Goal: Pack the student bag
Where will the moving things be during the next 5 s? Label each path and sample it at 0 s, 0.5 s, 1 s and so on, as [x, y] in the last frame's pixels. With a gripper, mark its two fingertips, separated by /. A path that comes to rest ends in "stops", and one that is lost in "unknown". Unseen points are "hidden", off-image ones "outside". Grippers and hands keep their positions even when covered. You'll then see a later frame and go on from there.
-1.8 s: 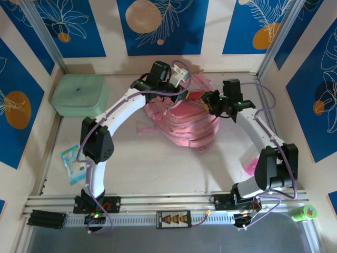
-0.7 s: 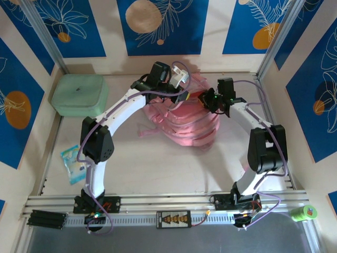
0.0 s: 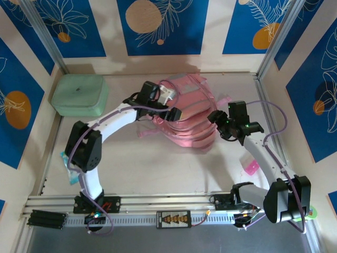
pink backpack: [184, 111] [183, 110] [184, 110] [187, 110] [192, 110] stops
robot's left gripper: [170, 110]/[180, 115] [160, 108]/[166, 106] [166, 109]/[169, 108] [174, 108]/[174, 108] [179, 108]/[179, 108] [179, 107]/[179, 107] [179, 106]/[179, 106] [178, 108]/[178, 108] stops
robot's right gripper: [211, 119]/[220, 129] [197, 116]/[207, 125] [192, 117]/[203, 124] [177, 119]/[186, 122] [181, 120]/[186, 121] [180, 118]/[187, 120] [185, 118]/[188, 120] [198, 127]/[202, 129] [196, 125]/[203, 126] [197, 126]/[202, 125] [200, 126]/[200, 126]

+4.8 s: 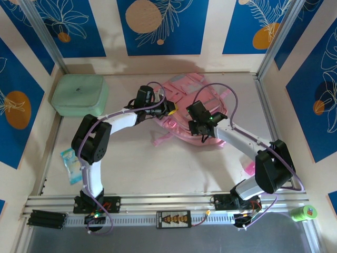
pink backpack: [191, 109] [190, 109] [189, 109] [188, 109] [187, 109] [184, 112] [180, 113] [176, 110] stops
robot's left gripper: [177, 108]/[177, 108] [176, 109]/[176, 109] [172, 107]/[172, 107] [172, 107]/[172, 107] [172, 107]/[172, 107] [165, 101]/[166, 101] [140, 104]/[147, 99] [146, 107]/[151, 104] [151, 109]/[153, 107] [151, 107]/[152, 107] [152, 106]/[152, 106]
robot's right gripper: [198, 126]/[200, 126] [207, 126]/[208, 126] [200, 129]/[205, 129] [196, 125]/[203, 124] [205, 123]/[206, 123] [190, 127]/[191, 127] [170, 125]/[170, 125] [161, 123]/[162, 123] [162, 123]/[162, 123] [182, 128]/[183, 128] [195, 122]/[195, 122]

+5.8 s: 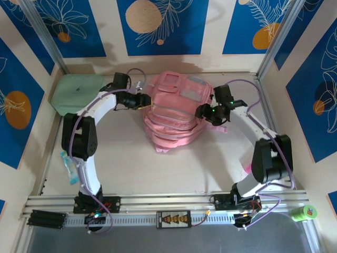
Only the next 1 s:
robot's left gripper: [147, 106]/[152, 104] [105, 104]/[122, 98] [86, 127]/[105, 121]
robot's right gripper: [198, 115]/[207, 119] [222, 103]/[239, 112] [224, 121]/[241, 125]

